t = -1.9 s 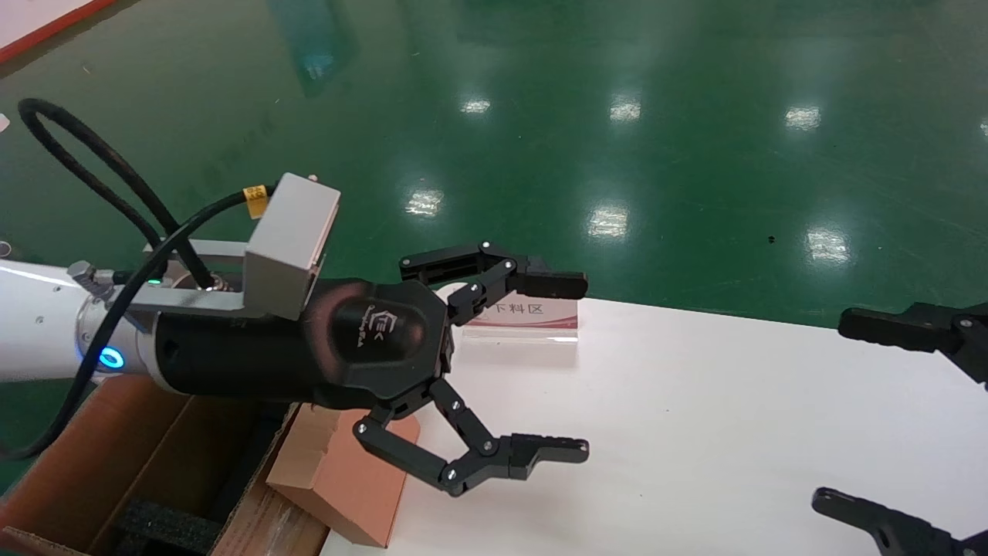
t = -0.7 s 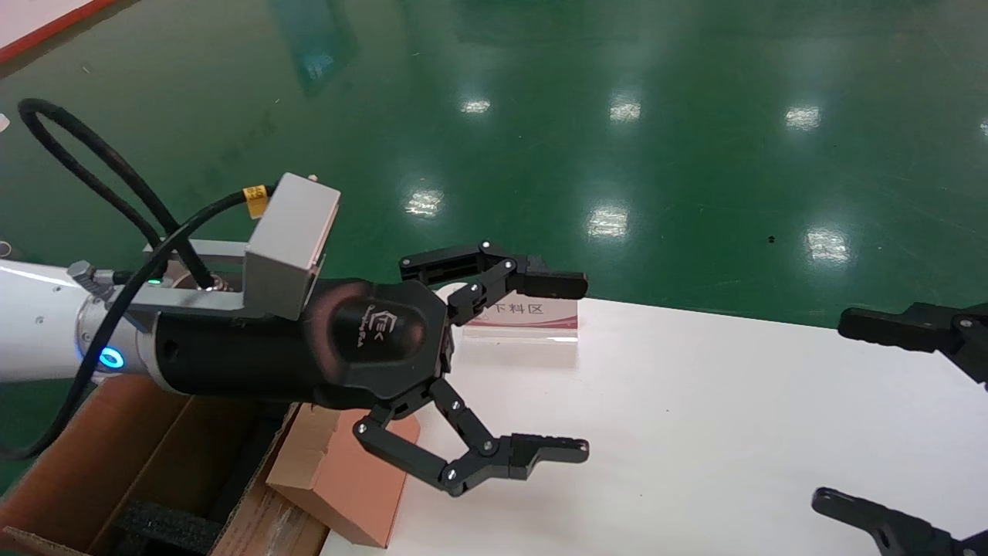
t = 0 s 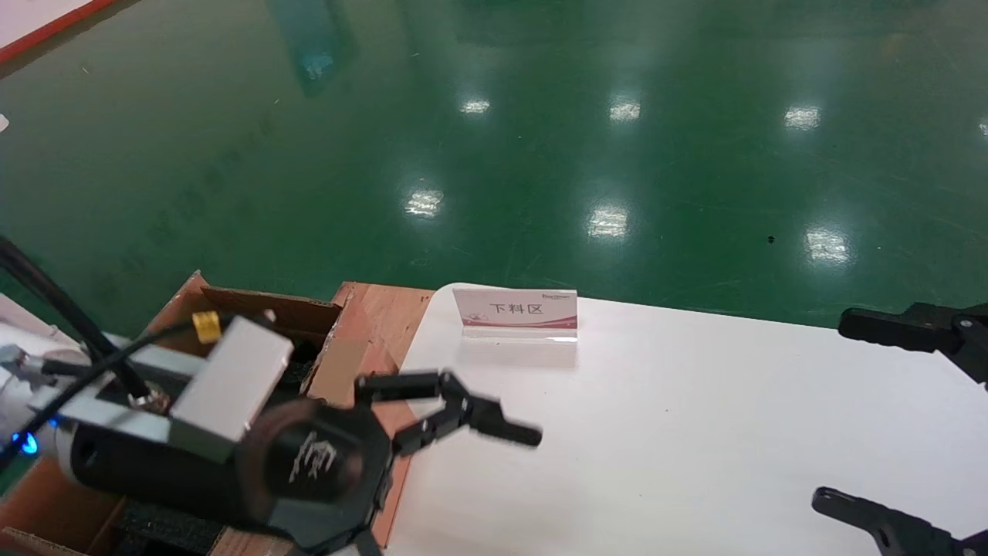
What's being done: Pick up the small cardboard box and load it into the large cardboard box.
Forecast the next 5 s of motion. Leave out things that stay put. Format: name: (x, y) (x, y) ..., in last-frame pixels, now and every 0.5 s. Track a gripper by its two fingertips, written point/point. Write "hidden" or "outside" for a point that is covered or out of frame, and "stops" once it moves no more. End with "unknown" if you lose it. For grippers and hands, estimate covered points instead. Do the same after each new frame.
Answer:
robot's left gripper: outside/(534, 467) outside/(490, 462) (459, 503)/(467, 410) (428, 441)/(414, 375) (391, 399)/(366, 343) (357, 428)/(326, 376) (337, 496)/(304, 441) (322, 530)/(285, 474) (340, 512)/(300, 462) (357, 501)/(316, 452) (357, 500)/(317, 454)

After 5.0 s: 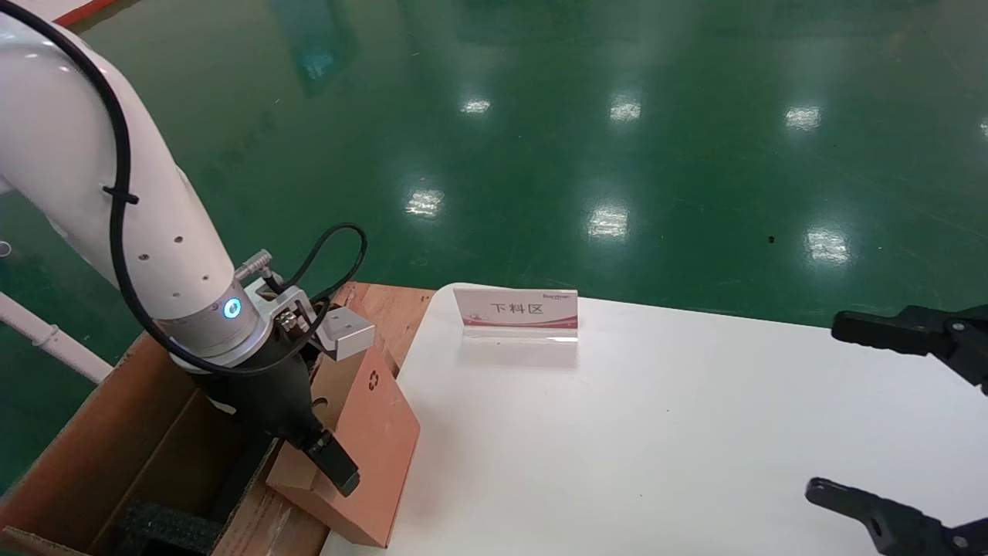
small cardboard box: (346, 442) (347, 442) (350, 443) (274, 346) (198, 249) (138, 339) (107, 398) (128, 414) (122, 414) (127, 403) (141, 395)
robot's left gripper: (357, 500)/(317, 454) (353, 497)/(322, 461) (351, 482)/(334, 462) (341, 381)/(325, 363) (214, 320)/(196, 302) (108, 394)/(89, 377) (105, 433)/(86, 418) (122, 454)/(104, 441) (115, 453)/(97, 440) (126, 439)/(109, 426) (139, 427)/(122, 414)
robot's right gripper: (941, 520)/(955, 356) (921, 490)/(934, 370) (906, 447)/(912, 396) (904, 426)/(906, 414) (904, 424)/(905, 416) (904, 424)/(905, 415) (905, 439)/(909, 402) (916, 479)/(927, 375) (938, 515)/(951, 358) (945, 525)/(959, 354) (945, 525)/(959, 354)

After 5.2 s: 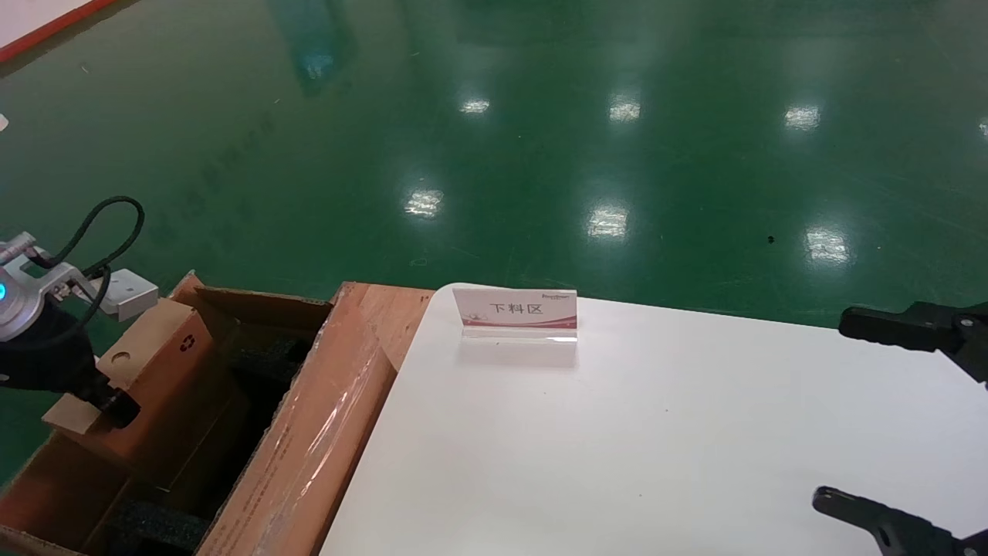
small cardboard box: (147, 395) (148, 401) (149, 407) (151, 411) (148, 410) (164, 423) (193, 448) (222, 473) stops
robot's left gripper: (142, 425)/(126, 413) (148, 428)/(132, 417) (145, 434)/(128, 423) (146, 436)/(125, 422) (152, 439)/(116, 415) (156, 437)/(110, 405) (147, 419)/(98, 383) (165, 395)/(119, 355) (282, 369)/(252, 321) (360, 384)/(343, 324) (442, 407)/(437, 331)

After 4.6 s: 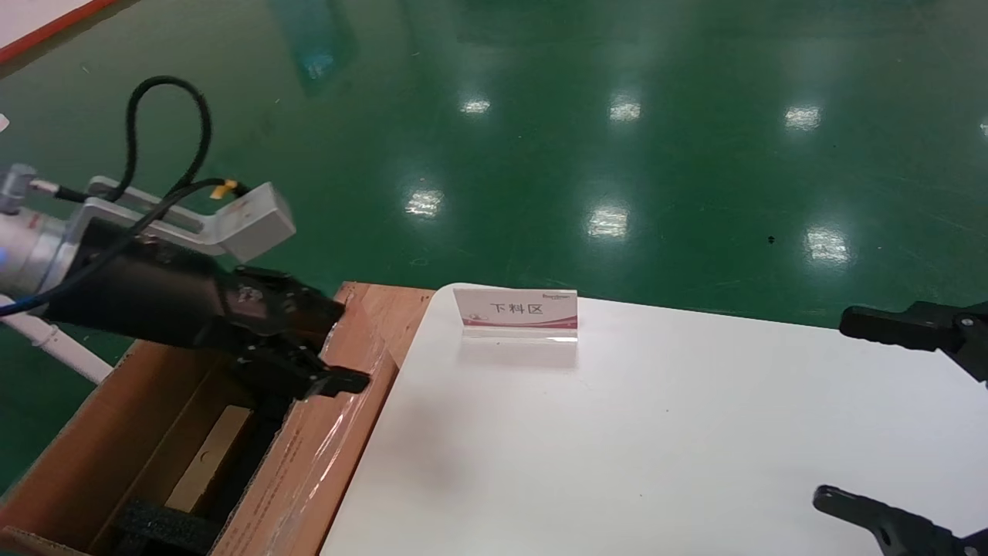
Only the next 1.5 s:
robot's left gripper: (374, 387)/(359, 325) (460, 414)/(457, 334) (544, 455)/(551, 351) (597, 480)/(608, 346)

